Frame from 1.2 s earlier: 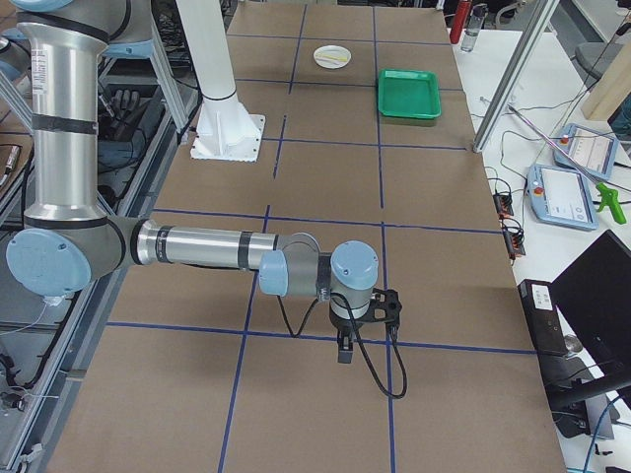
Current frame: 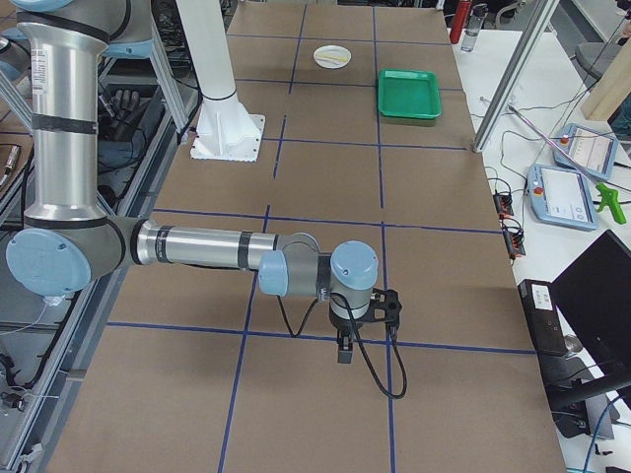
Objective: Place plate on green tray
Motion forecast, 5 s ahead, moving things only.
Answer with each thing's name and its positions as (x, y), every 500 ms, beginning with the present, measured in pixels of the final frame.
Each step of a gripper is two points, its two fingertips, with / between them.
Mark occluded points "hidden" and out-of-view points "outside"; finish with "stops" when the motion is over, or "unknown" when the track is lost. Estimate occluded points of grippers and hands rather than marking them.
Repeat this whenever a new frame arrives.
white plate with yellow utensil: (332, 56) (332, 56) (332, 56) (332, 56) (332, 56) (332, 56) (334, 58) (337, 60) (359, 67) (384, 74) (401, 81)
left gripper: outside (338, 28)/(338, 24) (338, 35)/(338, 30) (337, 46)/(337, 41) (336, 48)/(336, 44) (335, 50)/(335, 47) (335, 50)/(335, 48) (336, 50)/(336, 48) (354, 57)/(353, 55) (375, 65)/(373, 64) (390, 70)/(386, 69)

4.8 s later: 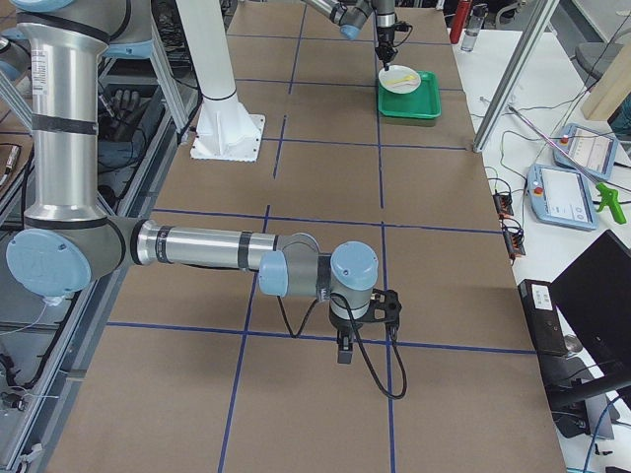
white plate with yellow utensil: (399, 79) (405, 84) (410, 90) stops

